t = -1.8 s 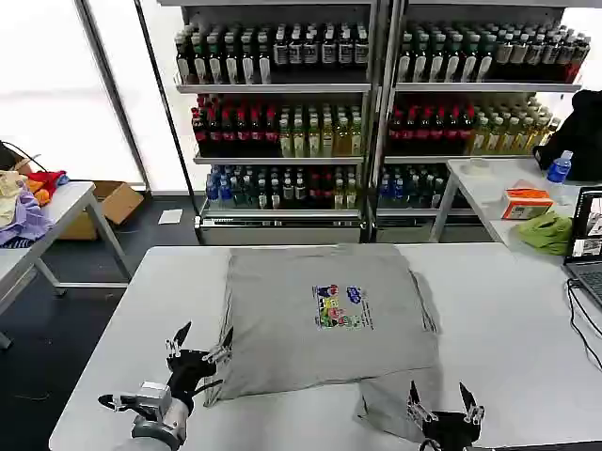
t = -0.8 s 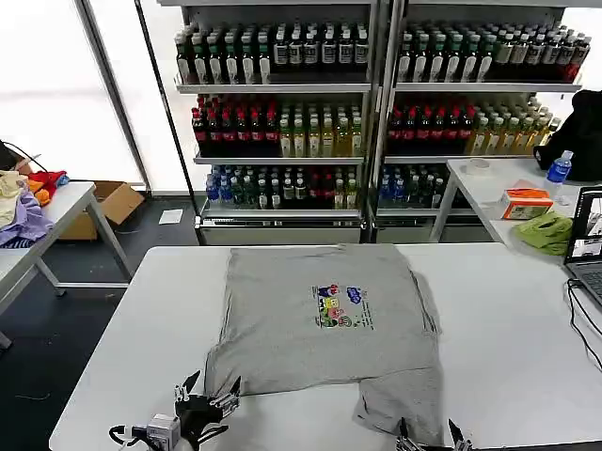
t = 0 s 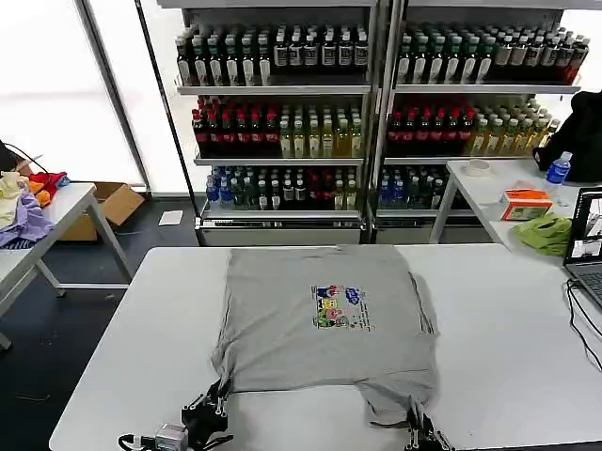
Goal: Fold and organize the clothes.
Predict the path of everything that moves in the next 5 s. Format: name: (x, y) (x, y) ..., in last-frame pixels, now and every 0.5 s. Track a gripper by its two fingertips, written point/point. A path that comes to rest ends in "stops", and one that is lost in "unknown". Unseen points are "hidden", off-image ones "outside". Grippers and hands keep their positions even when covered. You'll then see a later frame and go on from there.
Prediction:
gray printed T-shirt: (327, 322) (326, 308) (325, 294) (321, 287) (319, 286) (320, 287) (322, 287) (323, 288) (325, 291) (327, 297) (329, 310)
robot's left gripper: (229, 388)/(230, 388) (229, 345)/(229, 345) (234, 294)/(234, 294) (220, 278)/(249, 278) (218, 275)/(247, 274) (211, 282)/(241, 282) (212, 297)/(242, 298) (225, 310)/(225, 310) (232, 323)/(232, 323) (228, 324)/(228, 324) (215, 339)/(215, 339)
robot's right gripper: (413, 409)/(413, 409) (427, 341)/(427, 341) (420, 290)/(420, 290) (388, 270)/(420, 269) (388, 254)/(420, 255) (400, 266)/(433, 269) (411, 303)/(443, 305) (425, 322)/(425, 322) (425, 332)/(425, 332) (431, 324)/(431, 324) (446, 348)/(446, 348)

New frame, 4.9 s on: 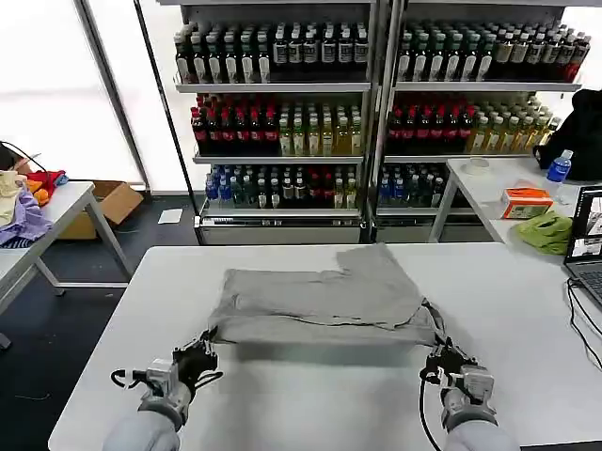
gray printed T-shirt: (328, 303) (330, 334) (331, 365) (331, 365) (331, 365) (331, 365) (331, 365) (328, 365) (325, 365) (324, 363) (324, 360)
robot's left gripper: (217, 330)/(217, 330) (216, 390)/(216, 390) (200, 410)/(239, 418) (193, 340)/(232, 345) (218, 295)/(250, 301) (210, 290)/(239, 295) (209, 306)/(238, 311) (224, 318)/(225, 318) (225, 324)/(225, 324) (228, 314)/(228, 314) (226, 309)/(226, 309)
robot's right gripper: (442, 338)/(442, 338) (437, 384)/(470, 385) (442, 387)/(483, 389) (452, 301)/(494, 305) (404, 250)/(436, 250) (376, 244)/(404, 241) (368, 258)/(394, 255) (374, 274)/(381, 273) (382, 284)/(382, 284) (382, 277)/(382, 277) (391, 264)/(391, 264)

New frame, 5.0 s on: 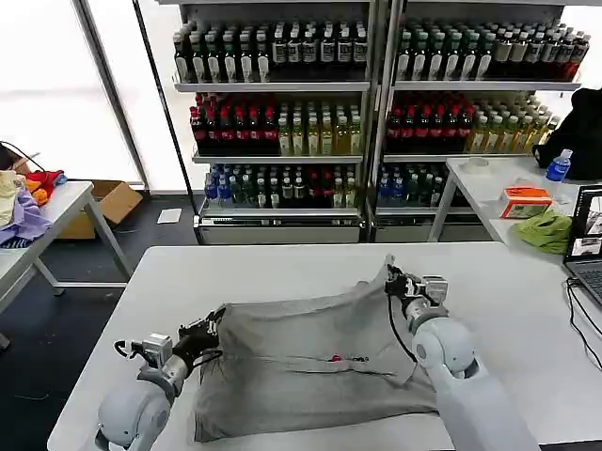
gray printed T-shirt: (324, 360) (325, 375) (327, 385) (328, 386) (330, 386) (331, 386) (305, 382) (239, 372) (172, 362) (168, 362) (191, 365)
robot's left gripper: (226, 309)/(226, 309) (225, 342)/(225, 342) (212, 356)/(243, 365) (211, 350)/(243, 360) (202, 347)/(237, 353) (207, 358)/(239, 358) (226, 373)/(226, 373) (218, 365)/(218, 365) (75, 326)/(75, 326) (94, 314)/(94, 314) (209, 331)/(209, 331)
robot's right gripper: (391, 264)/(391, 264) (415, 316)/(415, 316) (424, 348)/(424, 348) (413, 354)/(448, 356) (433, 334)/(472, 336) (437, 313)/(479, 315) (442, 303)/(484, 305) (445, 296)/(487, 299) (436, 289)/(477, 291) (444, 293)/(487, 298) (451, 308)/(495, 314)

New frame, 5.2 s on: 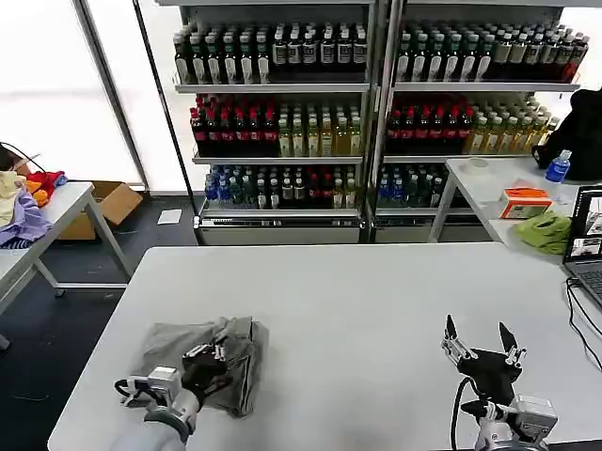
gray printed T-shirt: (196, 365) (199, 365) (203, 365) (206, 364) (207, 364) (208, 364) (208, 363) (184, 359) (130, 342) (180, 339) (230, 337)
robot's left gripper: (231, 331)/(231, 331) (233, 326)/(266, 330) (253, 319)/(284, 321) (195, 304)/(227, 301) (161, 328)/(195, 325) (169, 341)/(174, 340) (176, 348)/(176, 348) (154, 340)/(154, 340) (76, 303)/(76, 303) (188, 305)/(188, 305) (285, 310)/(317, 317)
robot's right gripper: (451, 313)/(495, 319) (448, 319)/(493, 325) (439, 319)/(483, 324) (417, 317)/(458, 319) (410, 314)/(449, 315) (407, 314)/(446, 316) (406, 313)/(444, 314) (407, 309)/(445, 310) (407, 309)/(445, 311) (420, 317)/(459, 320) (425, 329)/(464, 334)

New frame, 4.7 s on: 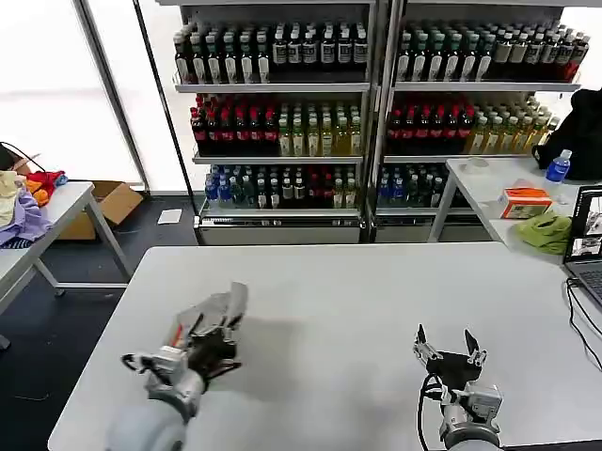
gray printed T-shirt: (199, 338) (251, 337) (292, 335) (293, 335) (296, 335) (309, 332) (323, 329) (349, 324) (355, 322) stops
robot's left gripper: (242, 313)/(242, 313) (308, 306)/(339, 313) (319, 290)/(350, 294) (261, 283)/(292, 286) (220, 291)/(253, 292) (201, 299)/(235, 298) (196, 303)/(229, 301) (200, 304)/(234, 302) (203, 309)/(237, 307) (199, 313)/(233, 311) (197, 318)/(231, 315)
robot's right gripper: (423, 322)/(462, 326) (424, 331)/(463, 335) (403, 329)/(439, 332) (361, 314)/(391, 318) (344, 315)/(344, 315) (336, 323)/(336, 323) (356, 311)/(356, 311) (385, 303)/(414, 305) (393, 295)/(425, 294) (372, 324)/(403, 323) (374, 337)/(404, 339)

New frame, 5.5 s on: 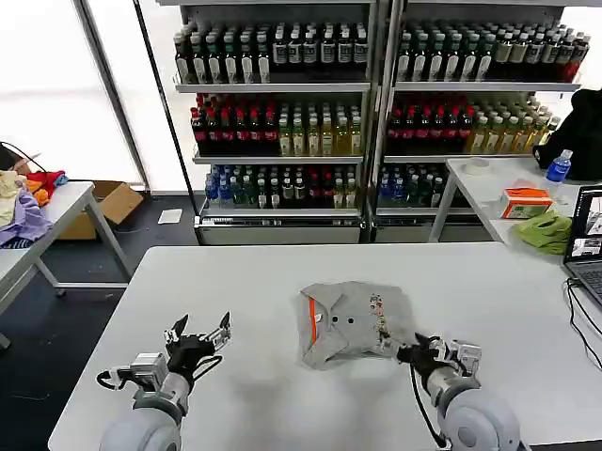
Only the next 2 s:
robot's left gripper: (194, 314)/(229, 312) (183, 295)/(219, 293) stops
robot's right gripper: (380, 327)/(411, 330) (455, 280)/(494, 281) (476, 279)/(517, 282) (480, 277)/(522, 280) (484, 282)/(527, 286)

